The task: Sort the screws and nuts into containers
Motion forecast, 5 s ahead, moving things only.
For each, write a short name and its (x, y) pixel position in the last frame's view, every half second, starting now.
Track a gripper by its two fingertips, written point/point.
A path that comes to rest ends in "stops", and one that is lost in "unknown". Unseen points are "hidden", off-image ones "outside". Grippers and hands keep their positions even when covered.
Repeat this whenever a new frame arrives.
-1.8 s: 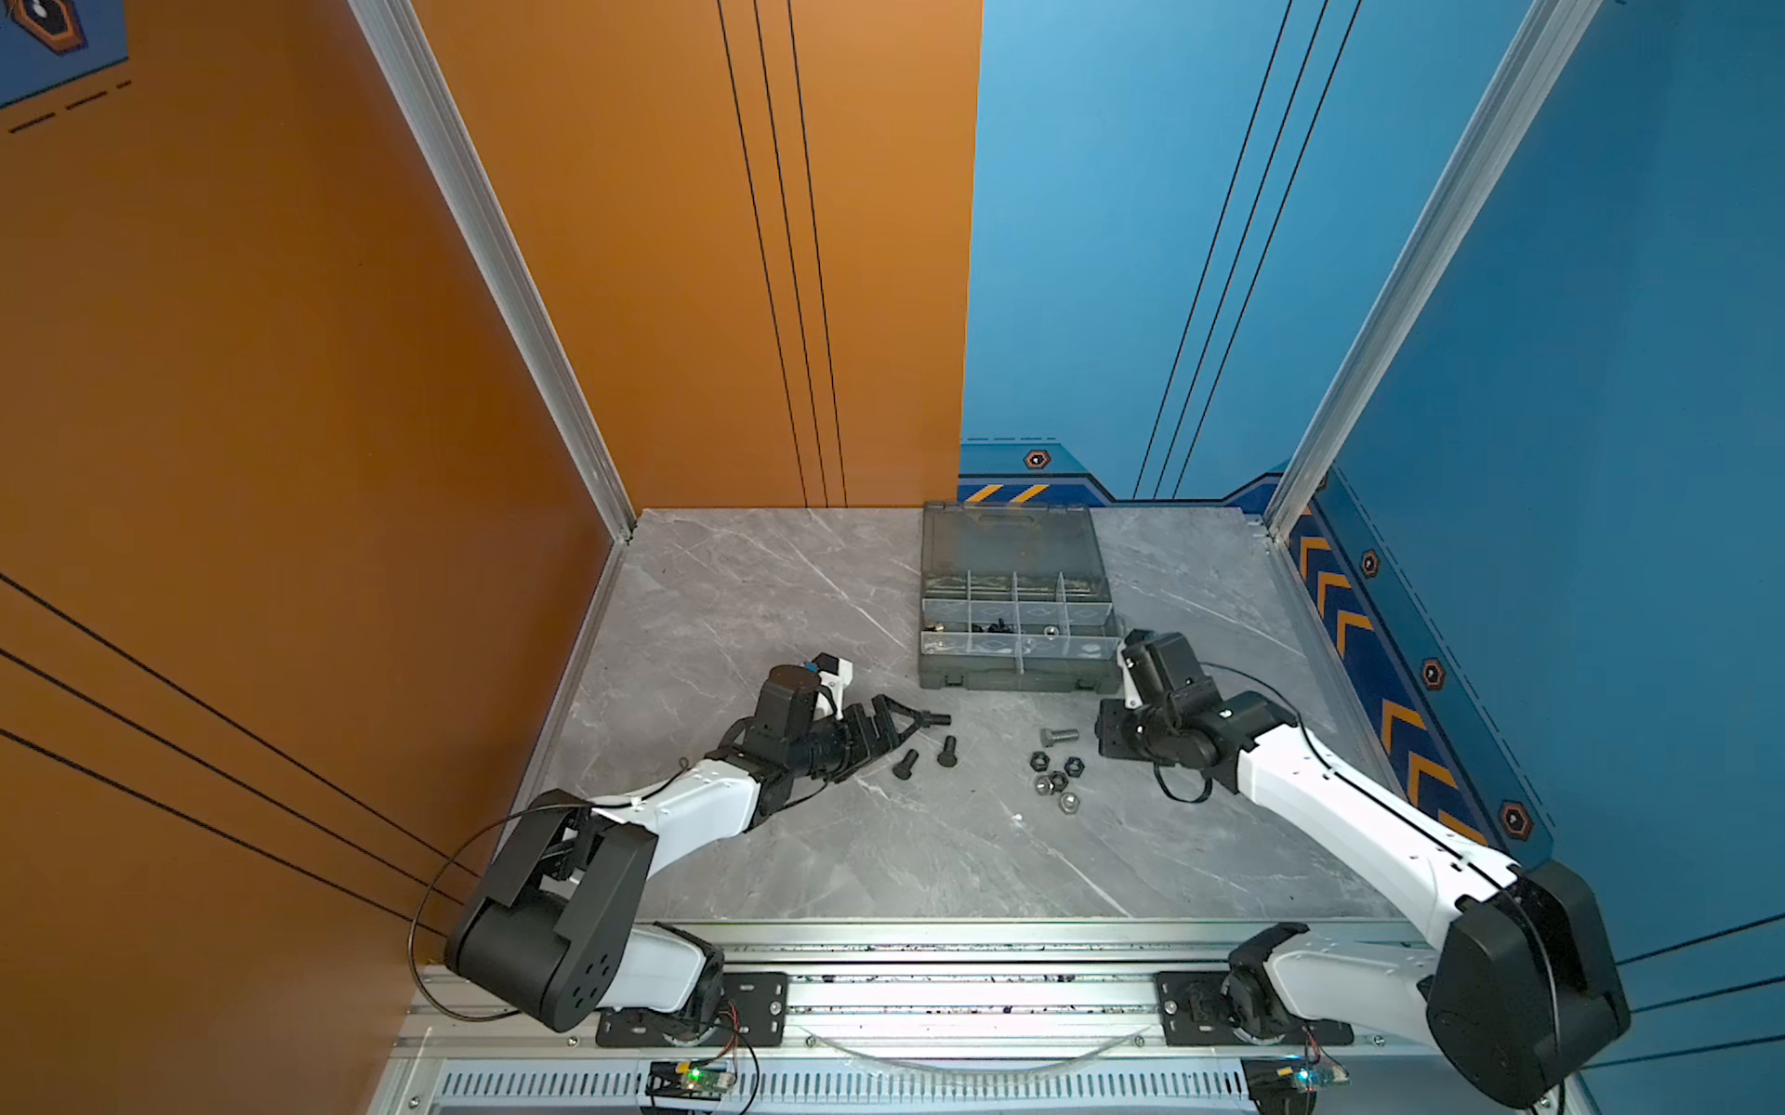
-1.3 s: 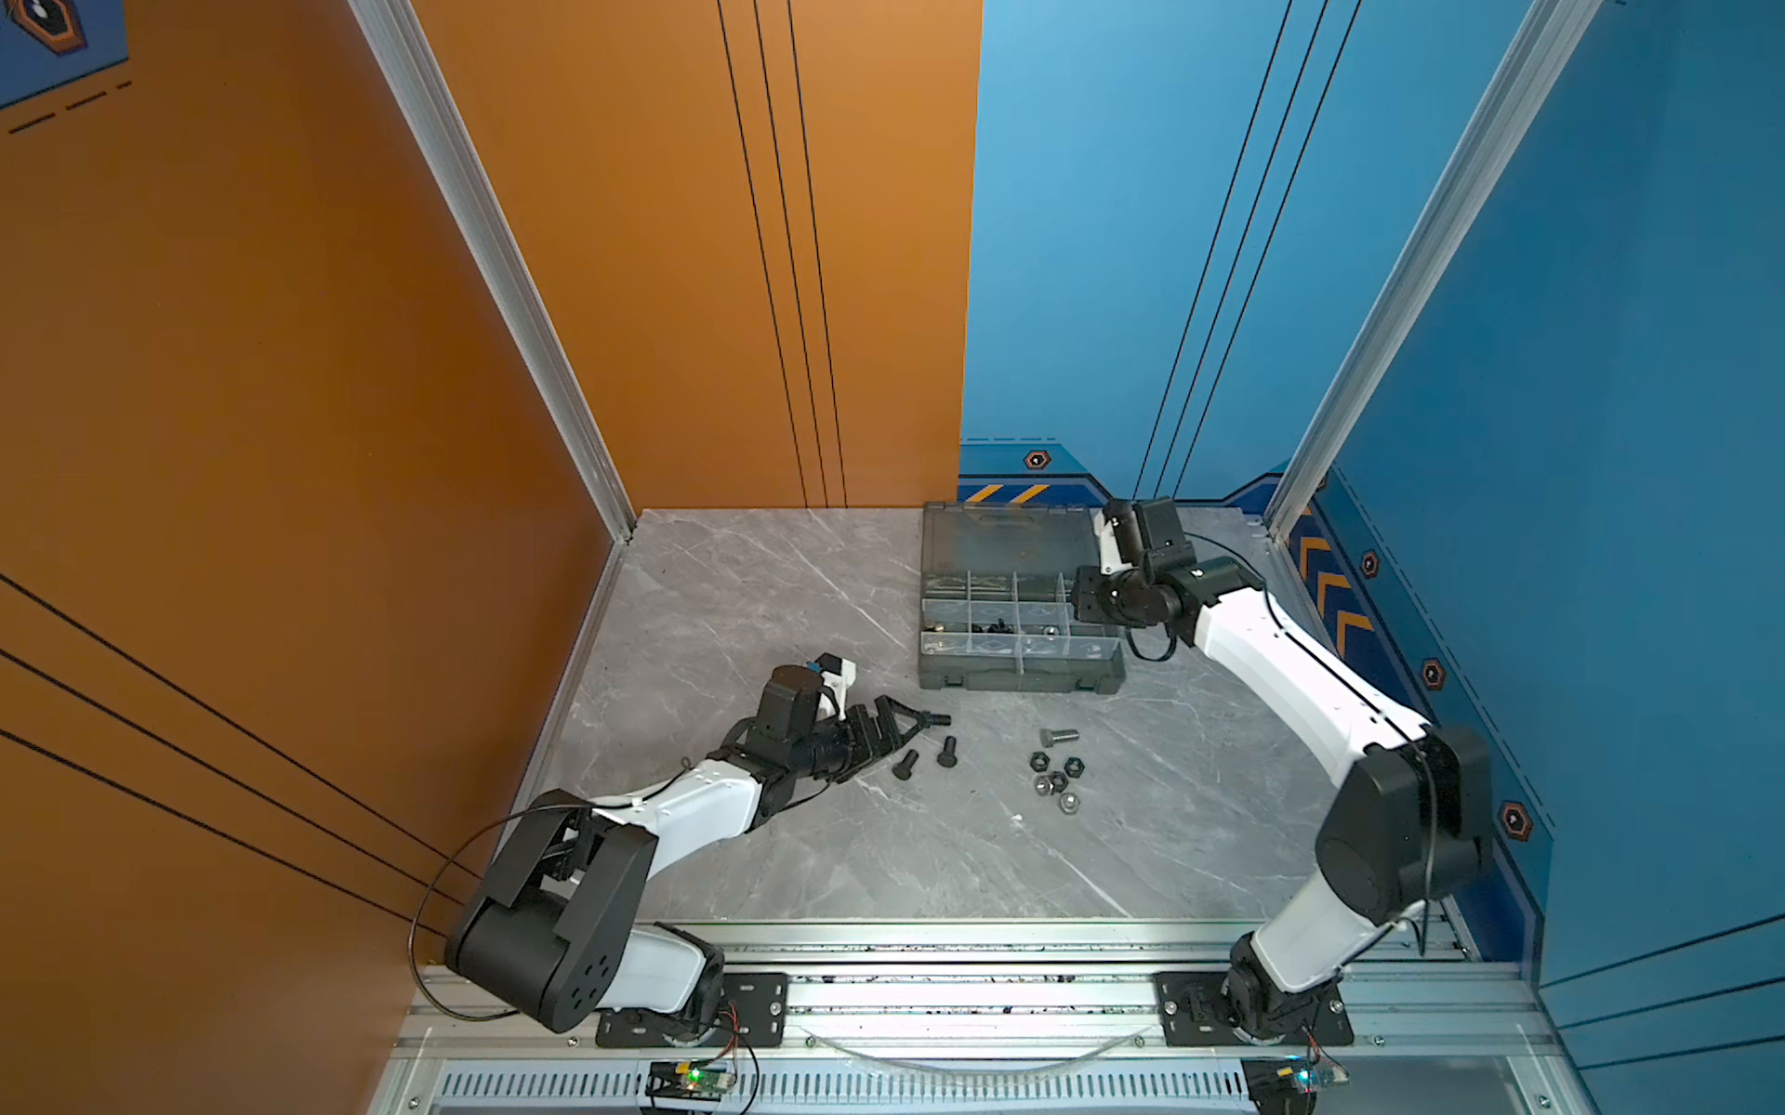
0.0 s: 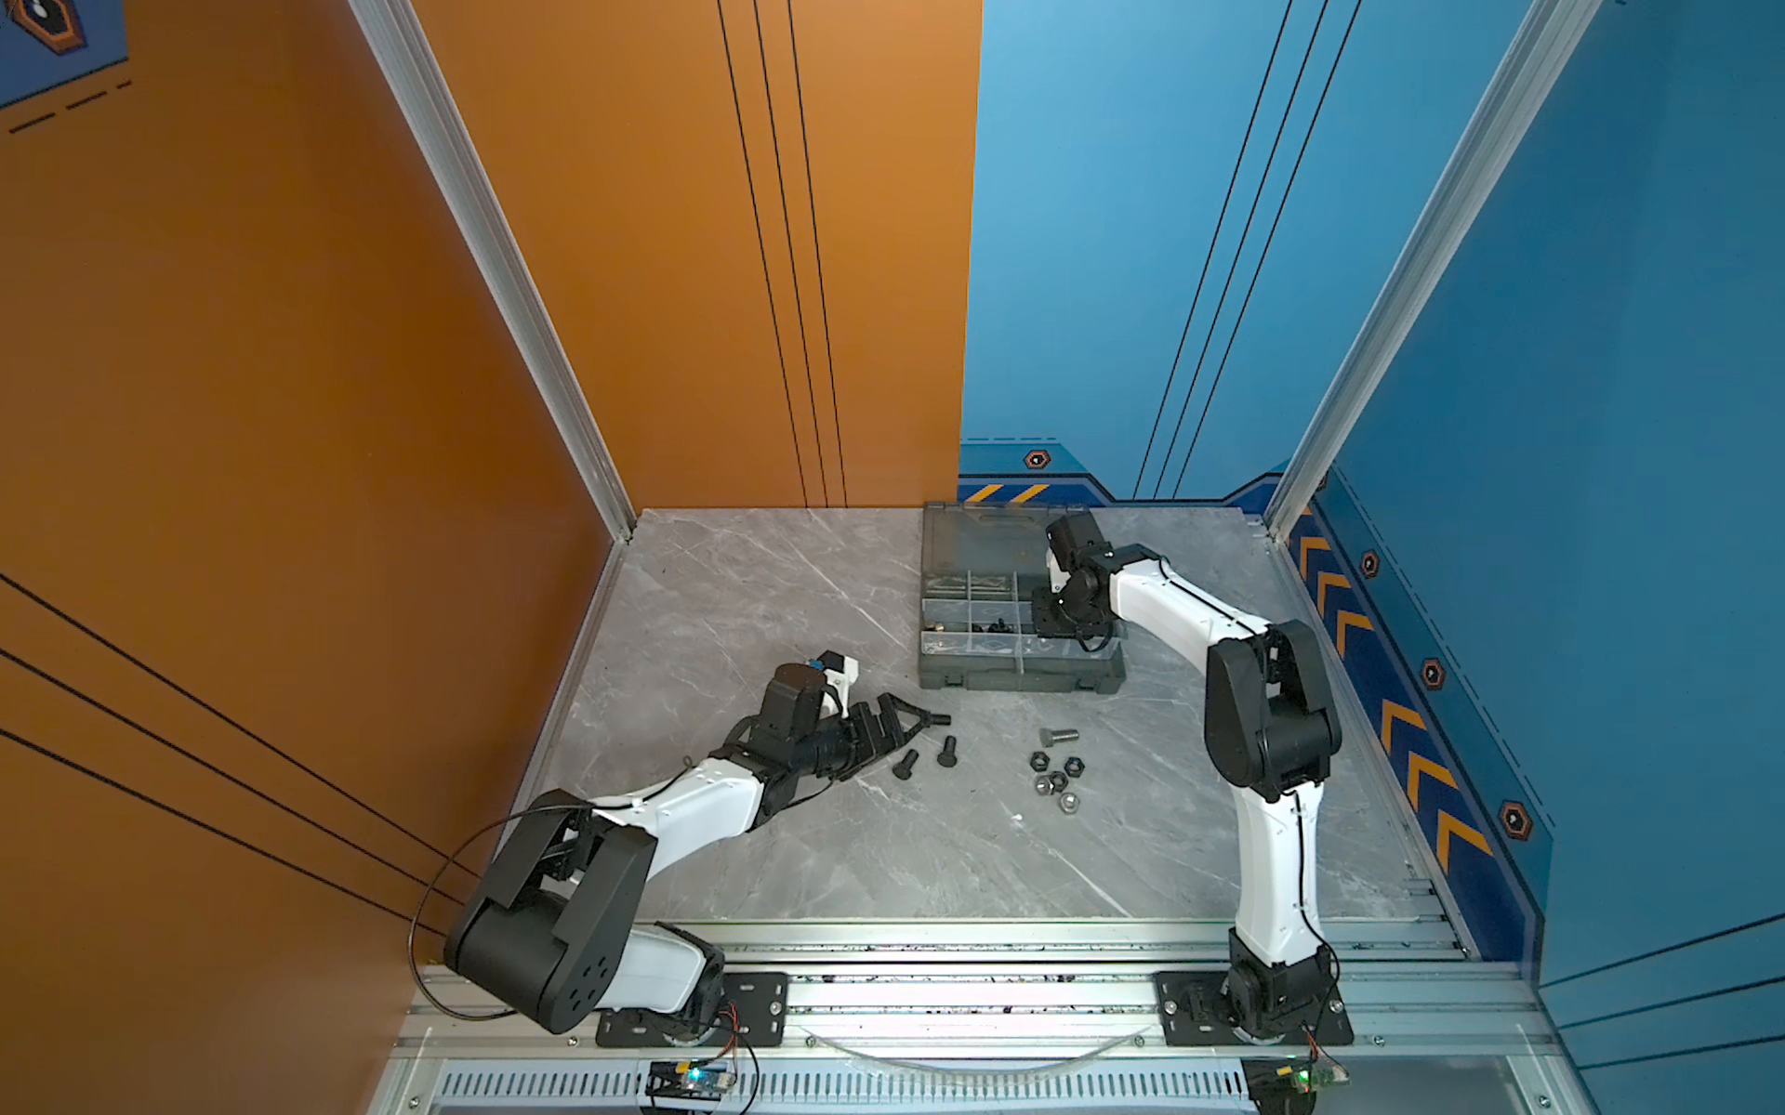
robot's right gripper: (1038, 627)/(1058, 628) (1048, 616)/(1077, 616) (1069, 735)/(1103, 733) (1076, 806)/(1114, 807) (1078, 806)/(1117, 807) (1069, 811)/(1110, 811) (1066, 813)/(1105, 812) (1054, 805)/(1092, 804) (1052, 805)/(1084, 803) stops

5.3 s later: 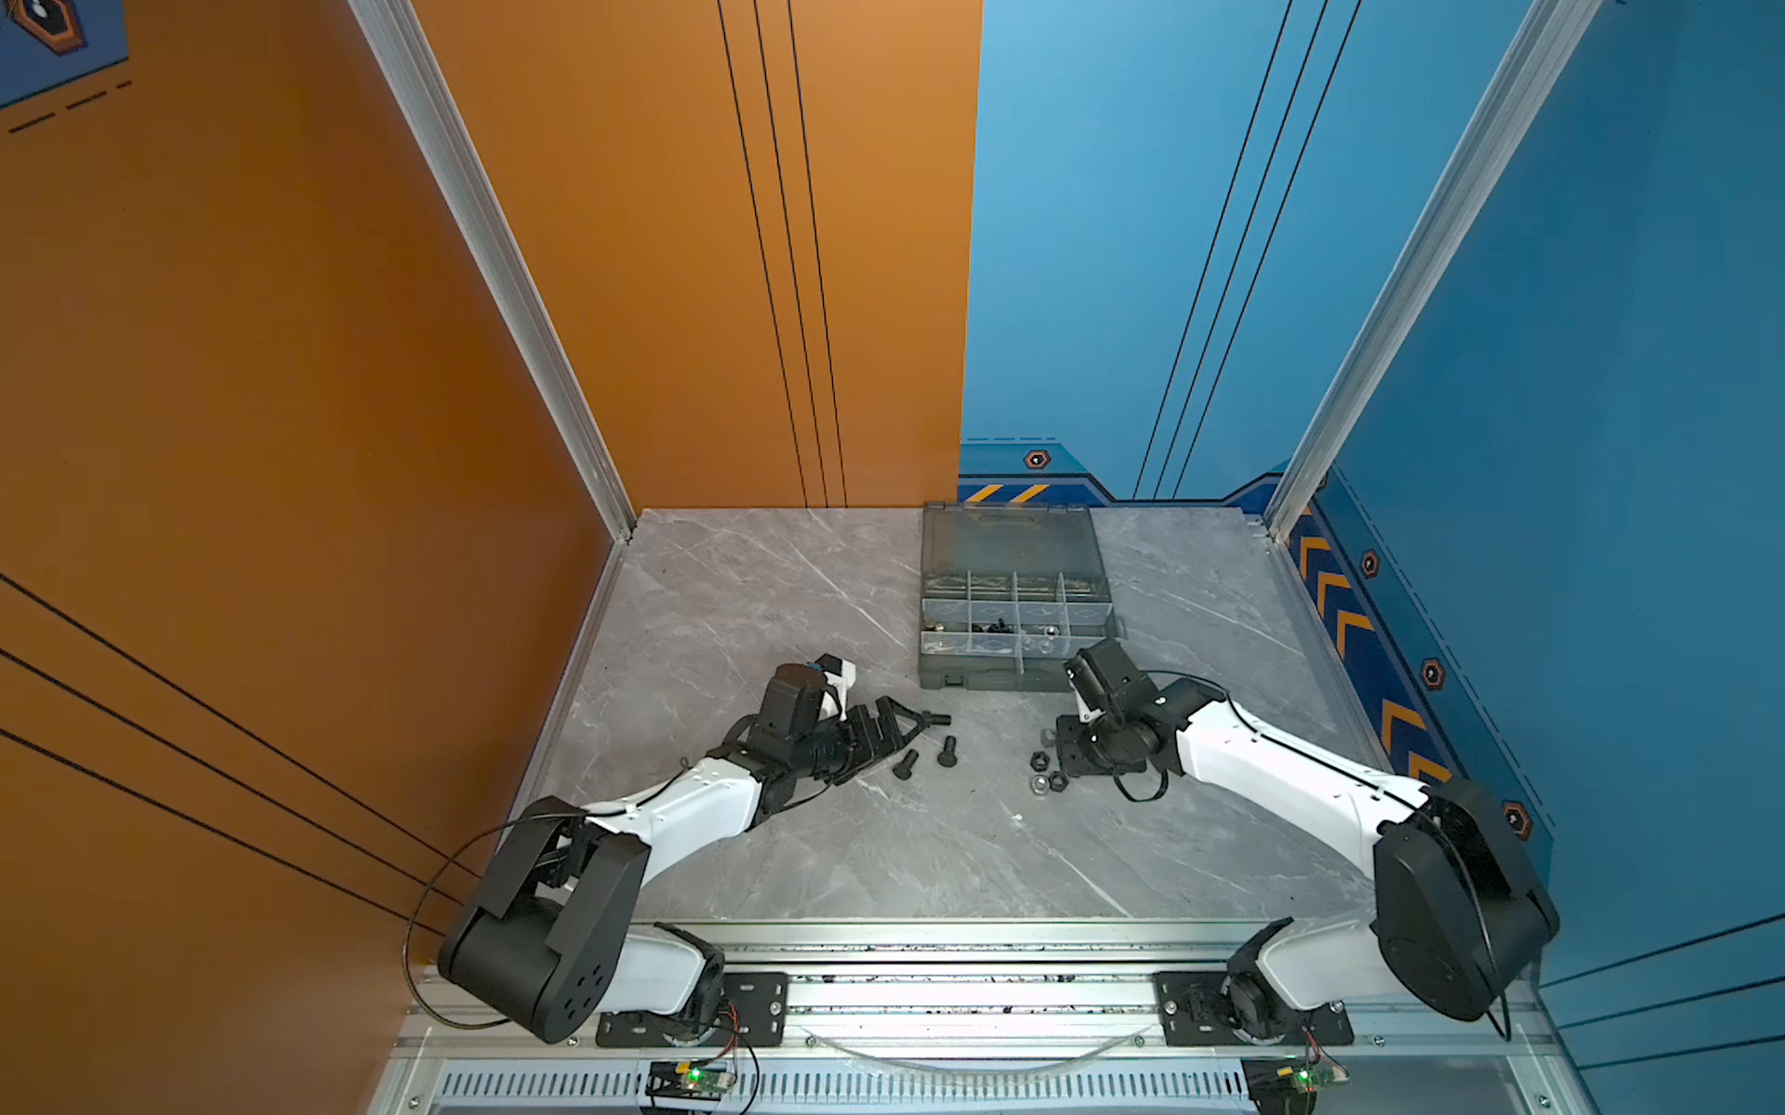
robot's right gripper: (1063, 755)/(1078, 755) (1059, 631)/(1073, 632) (1041, 616)/(1055, 616) (1038, 623)/(1063, 625) (1048, 685)/(1079, 685) (1030, 754)/(1061, 750) (1024, 774)/(1052, 764) (1019, 780)/(1045, 769) (1019, 787)/(1044, 776) (1026, 791)/(1047, 783) (1037, 789)/(1047, 786)

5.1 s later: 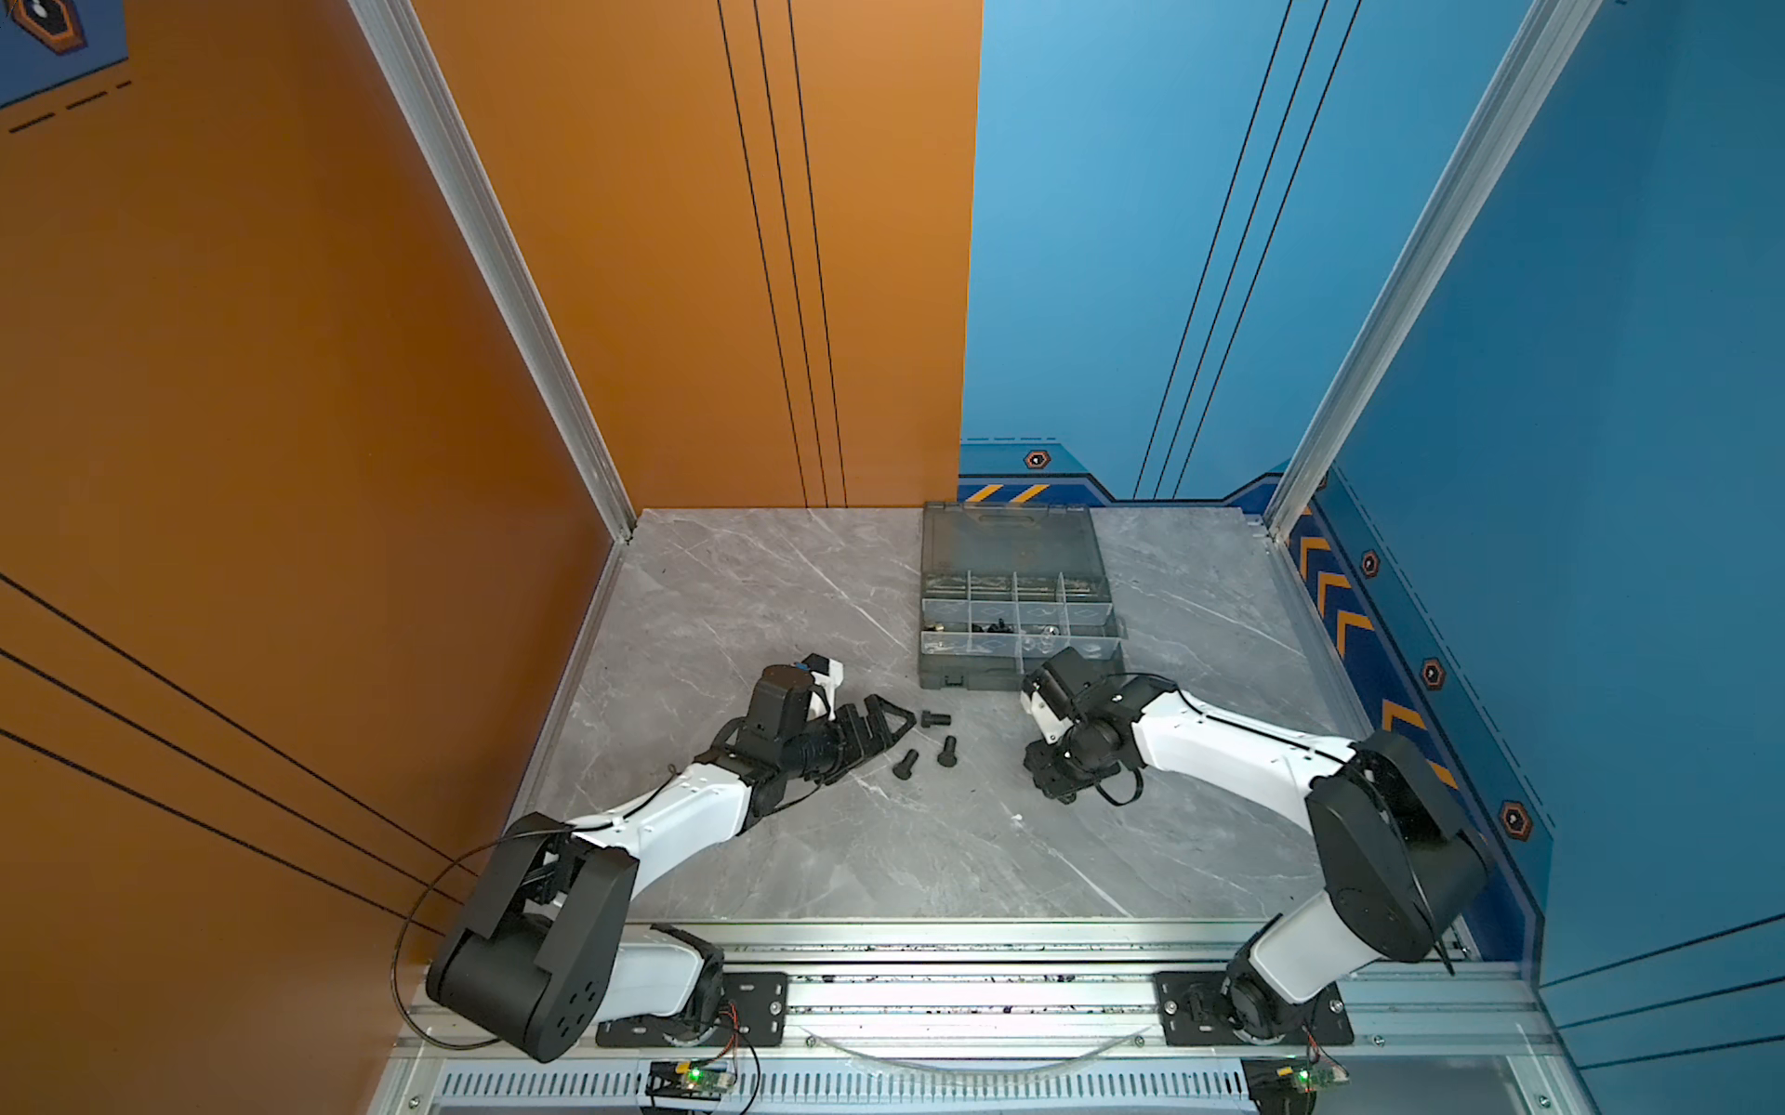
robot's right gripper: (1041, 781)/(1051, 778) (1060, 634)/(1071, 634) (1044, 607)/(1054, 607) (1034, 625)/(1055, 626) (1044, 625)/(1073, 625) (1048, 723)/(1083, 721) (1055, 766)/(1093, 765) stops

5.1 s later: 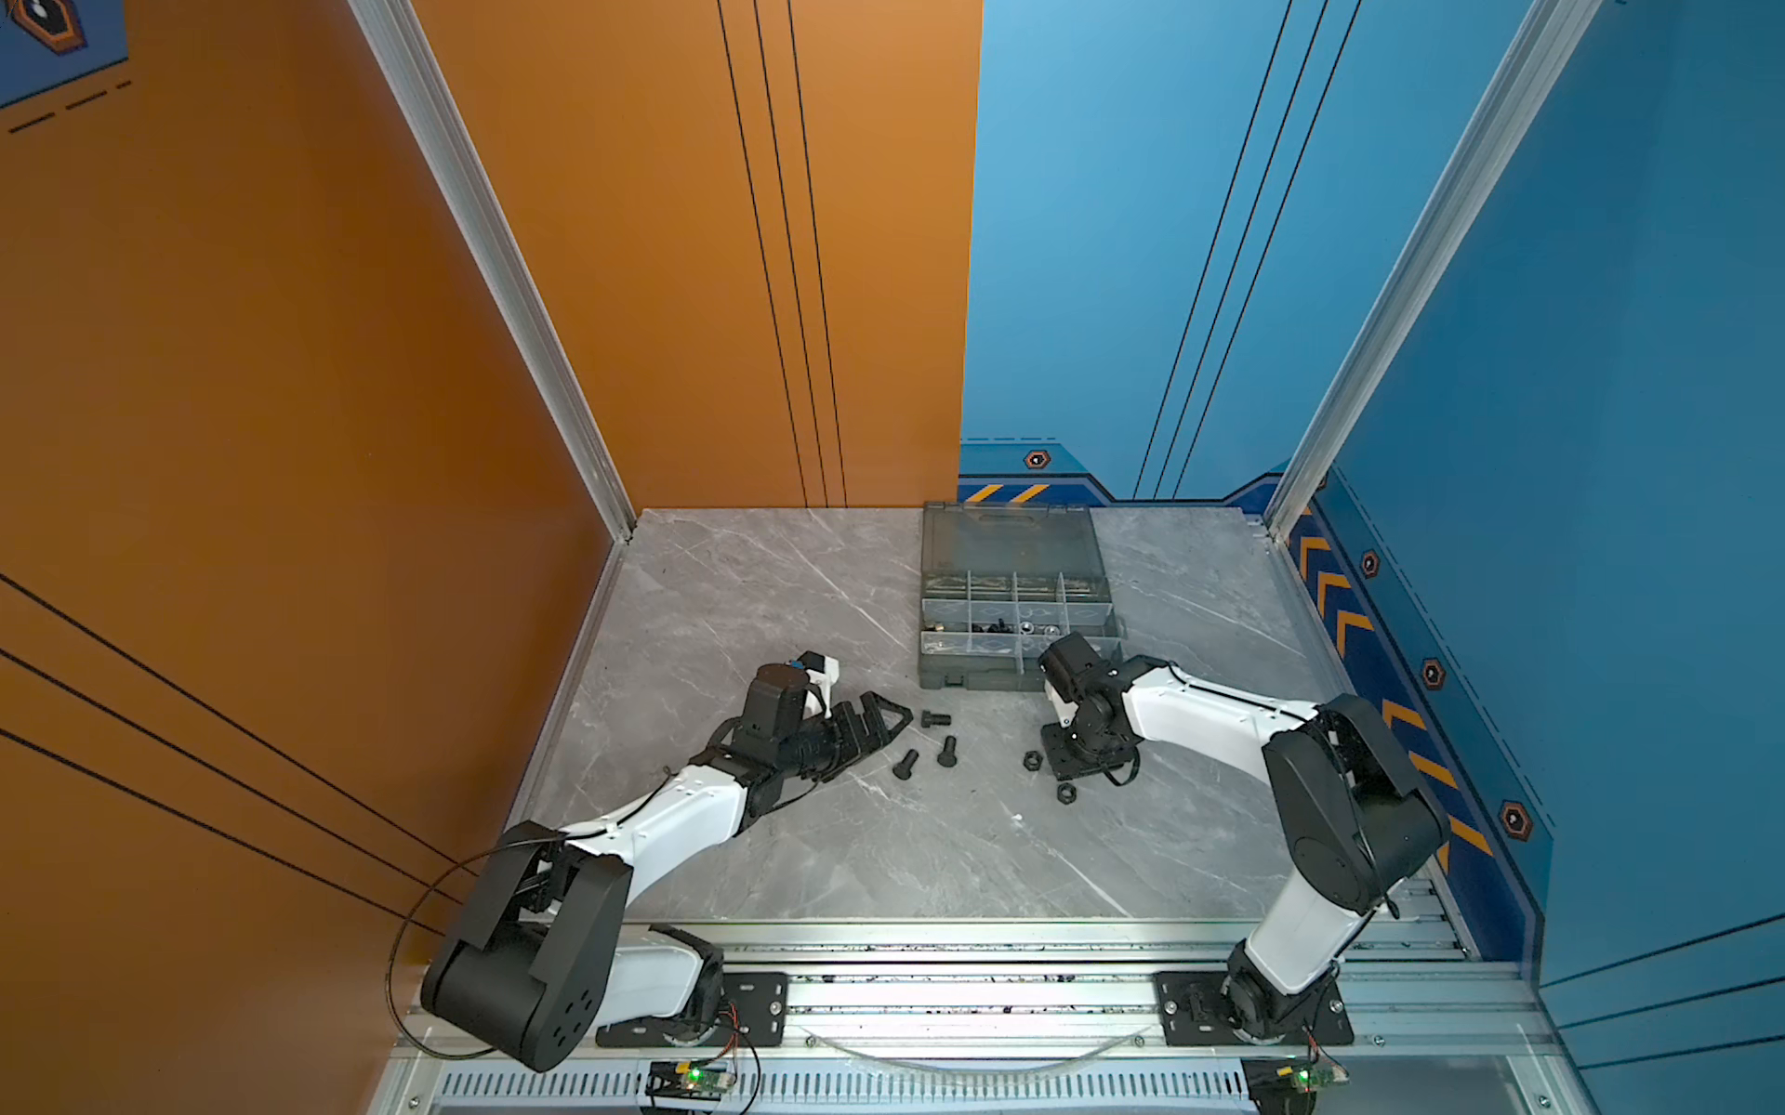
robot's right gripper: (1055, 772)/(1083, 766) (1062, 773)/(1080, 769) (1066, 774)/(1078, 772) (1068, 647)/(1080, 647) (1079, 621)/(1090, 622) (1079, 631)/(1101, 632) (1075, 647)/(1106, 644) (1041, 751)/(1074, 748) (1027, 748)/(1063, 749) (1020, 762)/(1055, 761) (1017, 759)/(1045, 758)

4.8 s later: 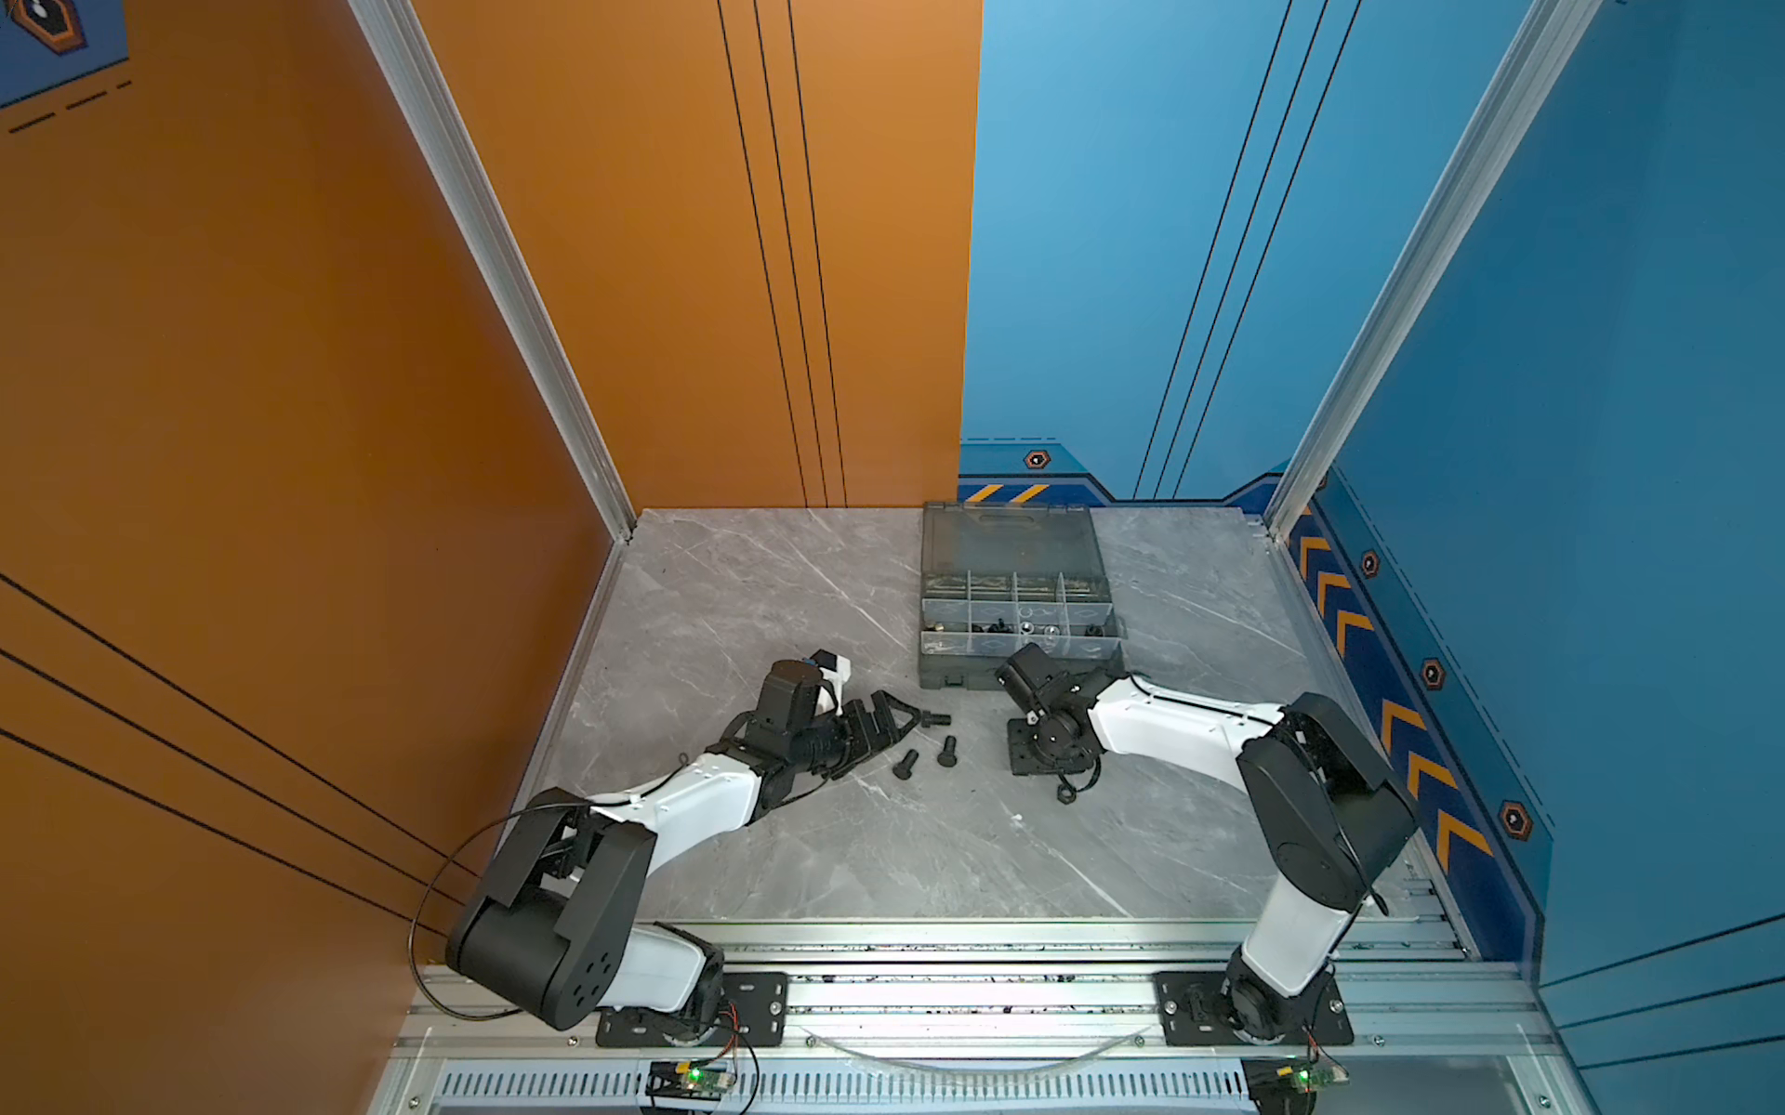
robot's right gripper: (1018, 760)/(1049, 759) (1021, 758)/(1036, 757) (1021, 757)/(1036, 756) (1023, 725)/(1038, 724) (1076, 614)/(1091, 615) (1079, 630)/(1093, 631) (1081, 622)/(1107, 625) (1092, 710)/(1124, 713) (1064, 784)/(1098, 788) (1051, 791)/(1084, 793) (1053, 792)/(1082, 792)

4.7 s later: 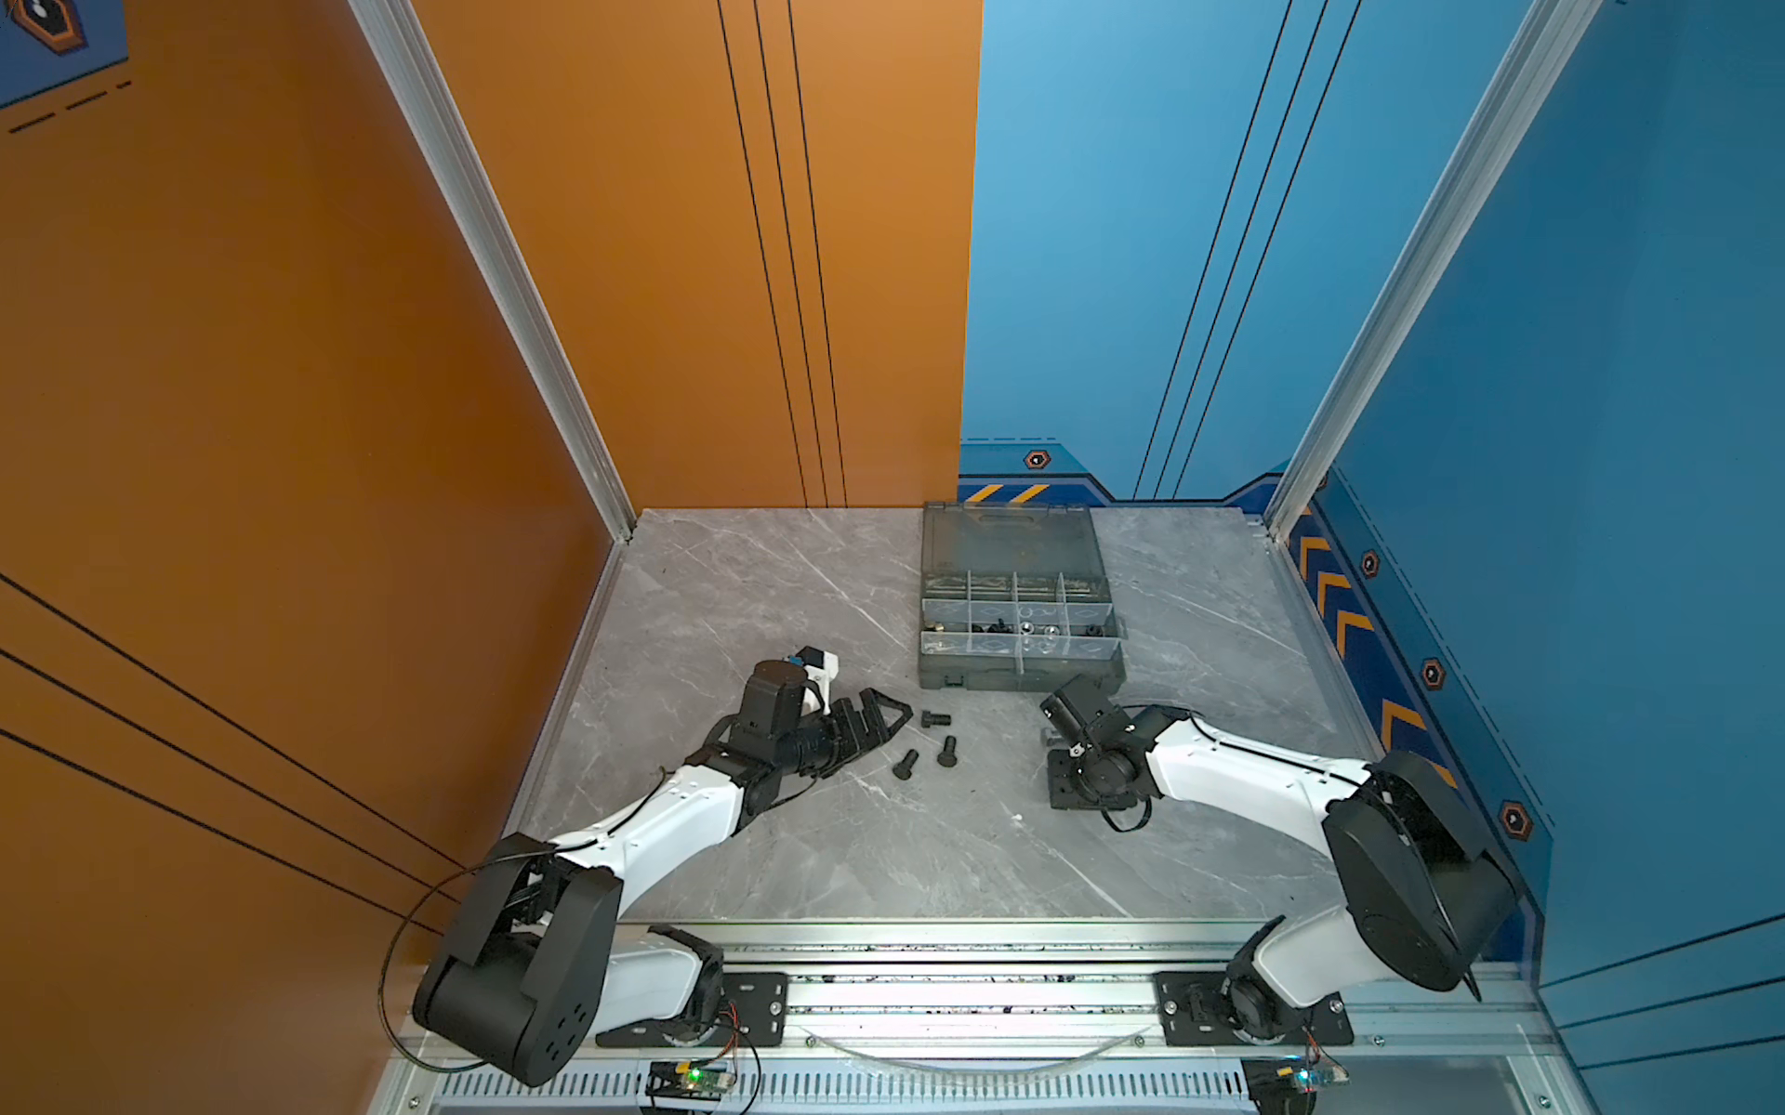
robot's right gripper: (1053, 791)/(1085, 792) (1054, 790)/(1081, 790) (1060, 788)/(1075, 788) (1077, 710)/(1090, 712) (1091, 631)/(1103, 634) (1074, 613)/(1087, 616) (1076, 616)/(1094, 621) (1057, 624)/(1080, 626) (998, 677)/(1017, 663) (954, 719)/(968, 700) (927, 718)/(941, 697)

